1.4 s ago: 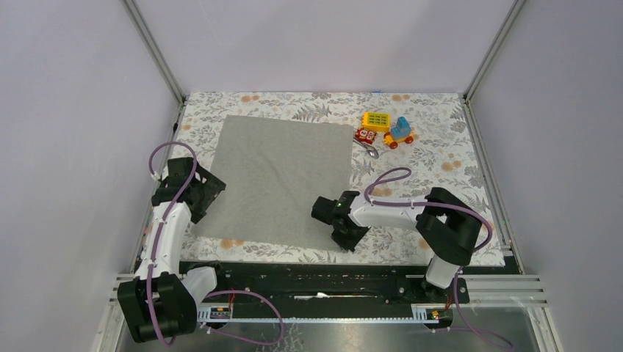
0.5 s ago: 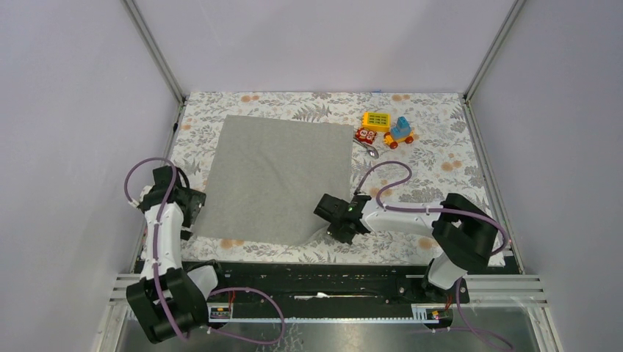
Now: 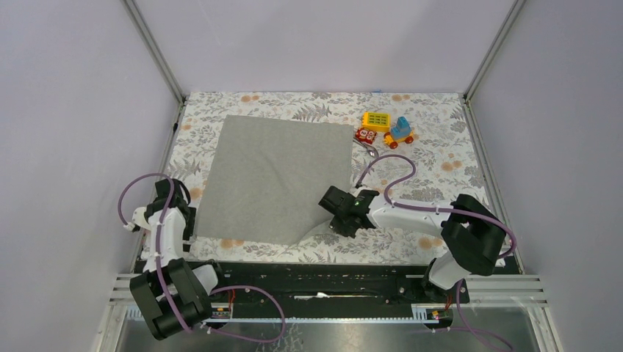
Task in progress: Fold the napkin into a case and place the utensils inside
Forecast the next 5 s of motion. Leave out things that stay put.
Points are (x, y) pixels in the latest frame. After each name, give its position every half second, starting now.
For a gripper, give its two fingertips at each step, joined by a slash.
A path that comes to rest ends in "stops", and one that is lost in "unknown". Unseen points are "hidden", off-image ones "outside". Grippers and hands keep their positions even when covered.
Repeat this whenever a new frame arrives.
grey cloth napkin: (278, 181) (278, 181) (278, 181) (278, 181) (278, 180) (259, 174) (244, 180) (255, 197) (275, 189) (277, 189) (279, 183)
robot's left gripper: (184, 249)/(188, 225) (186, 239)/(193, 219) (191, 237)/(196, 223) (192, 233)/(195, 226) (194, 225)/(194, 225) (165, 165)/(165, 165) (98, 116)/(98, 116) (153, 105)/(153, 105) (207, 130)/(207, 130) (210, 144)/(210, 144) (211, 133)/(211, 133)
robot's right gripper: (337, 230)/(337, 230) (343, 233)/(343, 233) (343, 233)/(343, 233) (343, 233)/(343, 233) (343, 232)/(343, 232) (344, 192)/(344, 192) (364, 158)/(364, 158) (357, 123)/(357, 123) (351, 134)/(351, 134) (350, 138)/(350, 138) (362, 127)/(362, 127)

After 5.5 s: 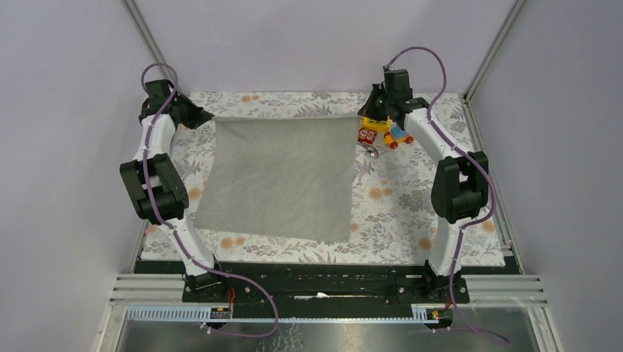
grey cloth napkin: (280, 178) (282, 169) (283, 180) (282, 191) stops
robot's left gripper: (210, 116)/(210, 116) (209, 109)/(209, 109) (214, 136)/(214, 136) (208, 196)/(208, 196) (206, 208)/(206, 208) (203, 210)/(203, 210) (204, 214)/(204, 214) (203, 214)/(203, 214) (203, 214)/(203, 214) (193, 216)/(203, 203) (207, 208)/(220, 192)
robot's right gripper: (361, 113)/(361, 113) (361, 98)/(361, 98) (363, 128)/(363, 128) (358, 188)/(358, 188) (356, 208)/(356, 208) (355, 215)/(355, 215) (353, 219)/(353, 219) (352, 220)/(352, 220) (352, 223)/(352, 223) (348, 224)/(362, 226) (336, 214)/(356, 217)

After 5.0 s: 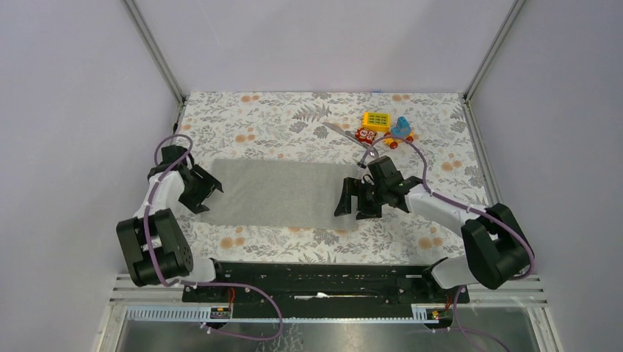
robot's left gripper: (208, 208)/(221, 192) (208, 213)/(223, 194) (220, 169)/(232, 149) (221, 165)/(232, 146) (217, 164)/(229, 145) (220, 158)/(231, 139) (217, 162)/(229, 143) (260, 150)/(273, 134) (267, 161)/(278, 144) (270, 160)/(282, 143) (280, 164)/(294, 148)
robot's right gripper: (335, 214)/(355, 217) (335, 211)/(357, 214) (317, 164)/(336, 170) (329, 158)/(347, 165) (336, 162)/(356, 167) (322, 159)/(340, 165) (337, 160)/(356, 165) (303, 156)/(321, 162) (315, 158)/(332, 166) (330, 157)/(350, 162) (336, 167)/(355, 174)

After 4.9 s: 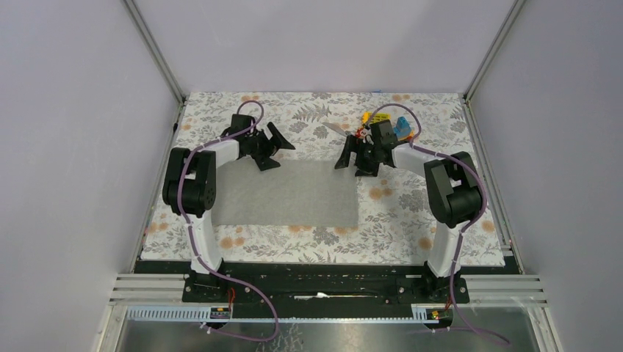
grey cloth napkin: (282, 193) (282, 193) (282, 193) (285, 193) (308, 199) (314, 200) (316, 197) (316, 197) (316, 197) (316, 197) (328, 197)
robot's left gripper: (280, 164)/(294, 148) (273, 152)/(289, 141) (274, 166)/(290, 155) (272, 170)/(289, 160) (267, 193)/(286, 180) (261, 197)/(281, 183) (269, 191)/(289, 179) (269, 158)/(291, 152) (263, 160)/(286, 158) (262, 163)/(285, 160) (256, 161)/(279, 158)
robot's right gripper: (335, 167)/(355, 173) (327, 192)/(350, 195) (314, 210)/(337, 212) (324, 209)/(346, 214) (353, 205)/(378, 209) (346, 188)/(369, 193) (361, 191)/(385, 195) (376, 193)/(402, 194) (375, 193)/(396, 194) (380, 195)/(391, 196) (384, 194)/(384, 194)

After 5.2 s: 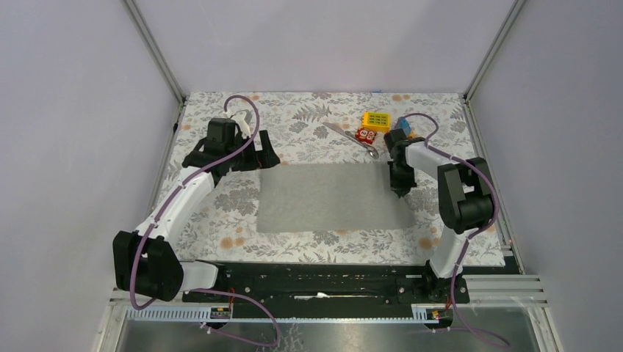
grey cloth napkin: (334, 197) (340, 197) (327, 197) (321, 197) (317, 197) stops
robot's left gripper: (255, 163)/(278, 160) (253, 178)/(276, 172) (257, 210)/(275, 198) (268, 213)/(276, 206) (273, 214)/(278, 210) (273, 215)/(278, 211) (273, 215)/(278, 211) (272, 216)/(277, 212) (259, 206)/(267, 200) (271, 218)/(279, 212) (276, 226)/(281, 222)
robot's right gripper: (402, 195)/(402, 195) (404, 184)/(404, 184) (339, 197)/(339, 197) (309, 198)/(309, 198) (296, 195)/(296, 195) (289, 198)/(289, 198) (290, 197)/(290, 197) (286, 195)/(289, 195) (280, 193)/(294, 198) (305, 216)/(320, 222) (297, 216)/(305, 222)

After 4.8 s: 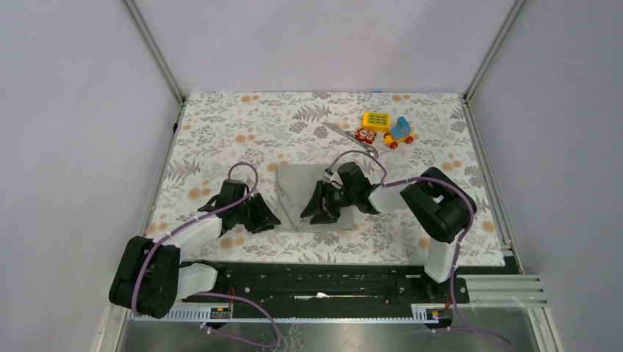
grey cloth napkin: (313, 197) (313, 197) (313, 197) (316, 197) (317, 201) (317, 209) (319, 214) (323, 206) stops
robot's left gripper: (274, 226)/(280, 222) (270, 223)/(275, 220) (273, 203)/(279, 200) (292, 216)/(296, 214) (328, 241)/(332, 240) (308, 219)/(318, 215) (311, 212)/(319, 208) (300, 218)/(311, 213) (294, 249)/(301, 244) stops
robot's right gripper: (301, 215)/(310, 221) (275, 209)/(284, 215) (302, 216)/(311, 219) (342, 222)/(346, 223) (338, 189)/(349, 188) (340, 201)/(353, 202) (335, 196)/(340, 198) (348, 197)/(365, 199) (363, 218)/(374, 222) (361, 221)/(371, 225) (361, 225)/(368, 228)

